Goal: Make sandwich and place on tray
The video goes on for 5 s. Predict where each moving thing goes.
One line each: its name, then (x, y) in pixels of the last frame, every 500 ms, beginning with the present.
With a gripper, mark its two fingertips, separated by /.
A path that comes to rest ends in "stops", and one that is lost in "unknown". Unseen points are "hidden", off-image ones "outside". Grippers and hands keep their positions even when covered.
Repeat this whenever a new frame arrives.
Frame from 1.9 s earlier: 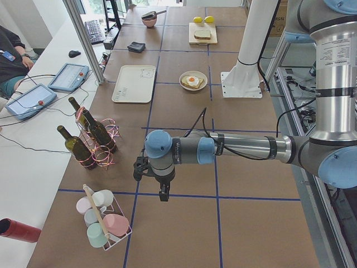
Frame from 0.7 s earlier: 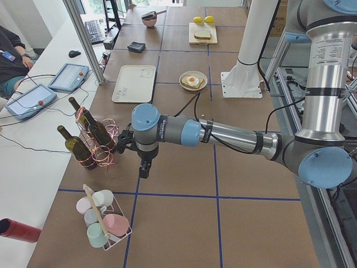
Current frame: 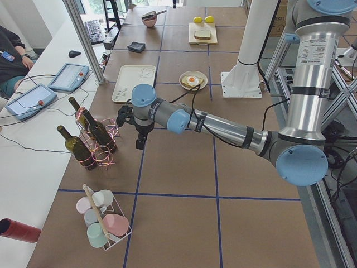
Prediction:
robot's left gripper: (142, 147)/(148, 131) (151, 133)/(154, 117) (162, 122)/(163, 107) (169, 109)/(168, 95) stops
robot's right gripper: (176, 9)/(177, 6) (182, 17)/(182, 14) (192, 24)/(193, 21) (199, 28)/(199, 24) (201, 32)/(201, 28) (202, 33)/(202, 30) (203, 33)/(203, 30) (204, 33)/(204, 31) (204, 33)/(204, 32) (203, 33)/(203, 32) (201, 32)/(201, 32)

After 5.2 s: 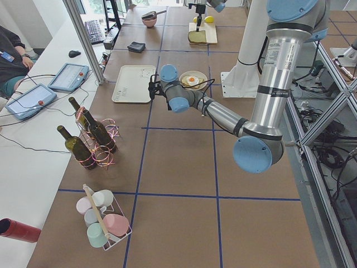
plain bread slice: (197, 37) (195, 49) (192, 62) (190, 73) (191, 76) (192, 77) (191, 77) (192, 77) hidden hidden hidden
robot's left gripper: (170, 108)/(169, 94) (170, 109)/(168, 95) (169, 110)/(168, 96) (169, 111)/(168, 97) (169, 112)/(168, 98) (169, 111)/(168, 97) (171, 108)/(170, 94) (178, 99)/(176, 87) (188, 94)/(186, 84) (193, 92)/(192, 85) (192, 92)/(191, 86)
robot's right gripper: (198, 33)/(198, 33) (190, 36)/(190, 36) (185, 49)/(185, 49) (193, 69)/(193, 69) (193, 72)/(193, 72) (193, 71)/(193, 71) (193, 71)/(193, 70) (190, 63)/(191, 59) (182, 52)/(183, 47) (180, 46)/(180, 40) (179, 42)/(179, 36)

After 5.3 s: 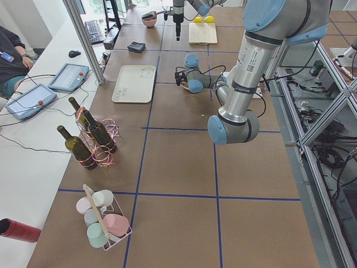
plain bread slice: hidden hidden hidden hidden hidden hidden (149, 67) (133, 72) (132, 76) stops
white plate with egg on toast: (193, 81) (193, 81) (193, 80) (192, 77) (183, 73) (167, 71) (152, 69) (137, 74) (136, 79) stops
robot's left gripper: (192, 92)/(191, 87) (191, 92)/(191, 88) (191, 92)/(191, 89) (191, 88)/(191, 87) (190, 81)/(190, 80) (182, 77)/(181, 76) (164, 77)/(163, 76) (150, 81)/(150, 80) (147, 85)/(147, 84) (150, 86)/(146, 81) (161, 88)/(154, 78)
robot's right gripper: (179, 42)/(179, 36) (179, 41)/(179, 35) (180, 40)/(180, 35) (179, 37)/(179, 32) (180, 31)/(179, 25) (179, 25)/(177, 20) (179, 21)/(177, 15) (178, 14)/(175, 9) (177, 11)/(175, 6) (176, 11)/(175, 5) (176, 8)/(175, 3)

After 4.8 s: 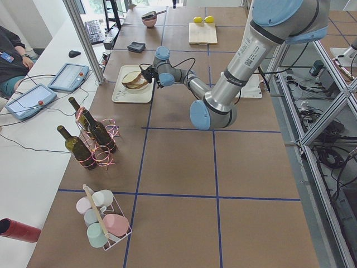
robot's left gripper: (158, 88)/(151, 79) (162, 91)/(157, 79) (153, 101)/(151, 89) (142, 129)/(145, 116) (141, 168)/(147, 151) (144, 188)/(151, 169) (150, 194)/(155, 174) (152, 193)/(156, 173) stops

